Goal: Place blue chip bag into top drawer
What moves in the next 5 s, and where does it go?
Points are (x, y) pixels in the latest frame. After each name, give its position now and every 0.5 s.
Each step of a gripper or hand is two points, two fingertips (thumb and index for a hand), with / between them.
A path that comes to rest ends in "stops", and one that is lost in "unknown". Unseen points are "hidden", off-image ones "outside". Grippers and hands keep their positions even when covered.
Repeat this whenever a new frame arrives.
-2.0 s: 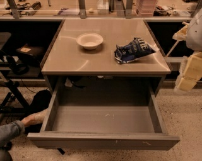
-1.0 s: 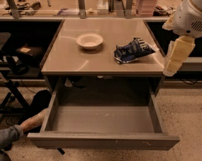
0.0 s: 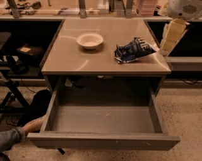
robot gripper: (163, 54)/(158, 13) (152, 52)/(148, 19) (139, 48)/(140, 19) (137, 44)/(138, 16) (140, 47)/(143, 20) (146, 53)/(151, 27) (146, 55)/(150, 30) (141, 53)/(144, 26) (138, 55)/(141, 28) (137, 53)/(140, 30) (135, 52)/(138, 32)

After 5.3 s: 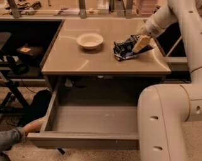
blue chip bag: (132, 48) (131, 47) (138, 45) (153, 43) (178, 37) (179, 38) (181, 44) (182, 53) (178, 67) (173, 74) (157, 83)
robot gripper: (134, 51)/(137, 34) (134, 49)/(137, 37) (141, 46)/(143, 37) (156, 43)/(158, 35) (180, 39)/(184, 31) (184, 40)/(187, 31) (186, 46)/(190, 38) (189, 55)/(192, 48) (184, 70)/(188, 61) (178, 77)/(183, 65) (162, 86)/(166, 73)

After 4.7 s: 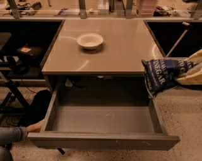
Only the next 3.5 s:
blue chip bag: (171, 76) (150, 86) (129, 95) (115, 103) (116, 106) (117, 109) stops
robot gripper: (176, 80)/(181, 66) (154, 89)/(158, 77) (132, 98)/(135, 87) (118, 105)/(120, 95) (118, 108)/(120, 98) (119, 111)/(121, 101) (119, 112)/(121, 103) (118, 114)/(121, 99)
human hand: (46, 119)/(53, 121) (47, 115)/(53, 117) (48, 111)/(54, 113) (49, 108)/(55, 110) (49, 108)/(55, 111) (49, 109)/(55, 111) (48, 110)/(55, 112) (46, 117)/(53, 119)

